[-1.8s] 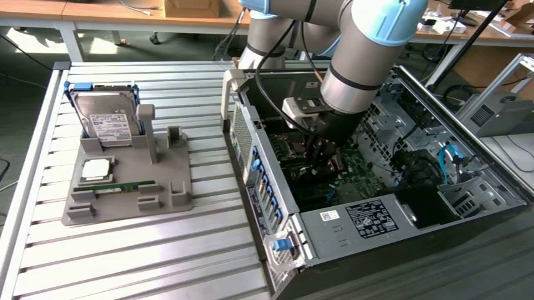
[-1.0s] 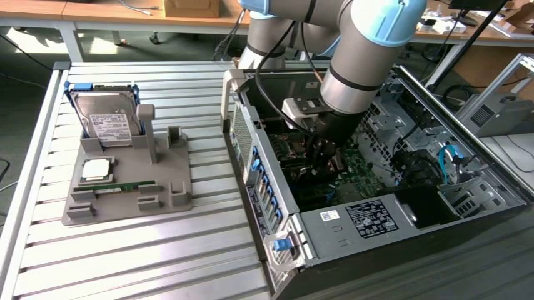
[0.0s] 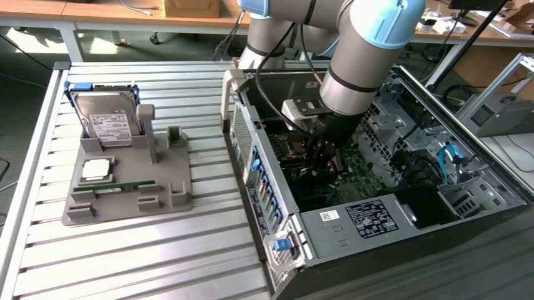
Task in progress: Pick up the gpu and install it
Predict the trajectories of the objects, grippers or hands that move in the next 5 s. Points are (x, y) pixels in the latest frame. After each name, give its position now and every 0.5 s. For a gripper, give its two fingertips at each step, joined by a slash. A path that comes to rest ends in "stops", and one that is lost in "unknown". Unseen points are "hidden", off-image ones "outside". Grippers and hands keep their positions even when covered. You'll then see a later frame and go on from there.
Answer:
gripper: (305, 172)/(308, 180) (304, 170)/(310, 182) (304, 169)/(310, 181) (307, 162)/(313, 175) (308, 160)/(314, 173) (307, 162)/(314, 175) (307, 165)/(313, 178) (306, 168)/(312, 181) stops

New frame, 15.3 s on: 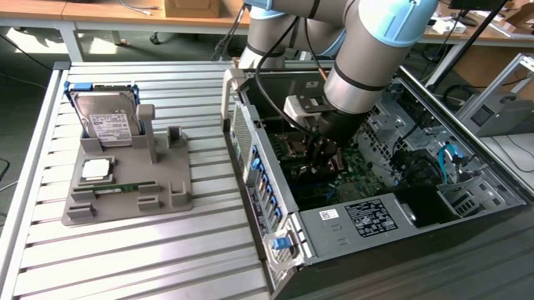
gripper: (307, 169)/(310, 176) (307, 169)/(310, 176) (306, 170)/(310, 177) (306, 170)/(309, 178) (306, 170)/(309, 178) (306, 171)/(309, 178) (306, 171)/(309, 178) (306, 170)/(309, 179) (305, 167)/(311, 180) (308, 161)/(314, 174) (311, 151)/(315, 160)

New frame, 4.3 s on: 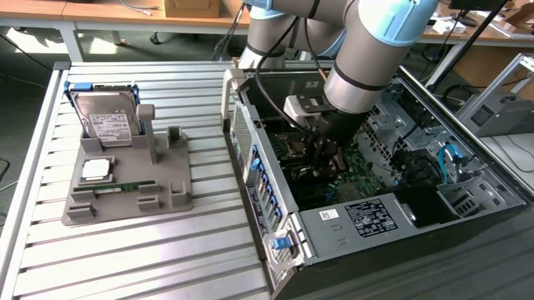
gripper: (306, 164)/(312, 177) (310, 152)/(316, 165) (313, 154)/(314, 156) (321, 154)/(321, 155) (331, 155)/(331, 155) (340, 155)/(340, 155) (340, 154)/(340, 155) (336, 155)/(337, 156) (321, 160)/(321, 160) (308, 162)/(308, 162) (301, 164)/(301, 165)

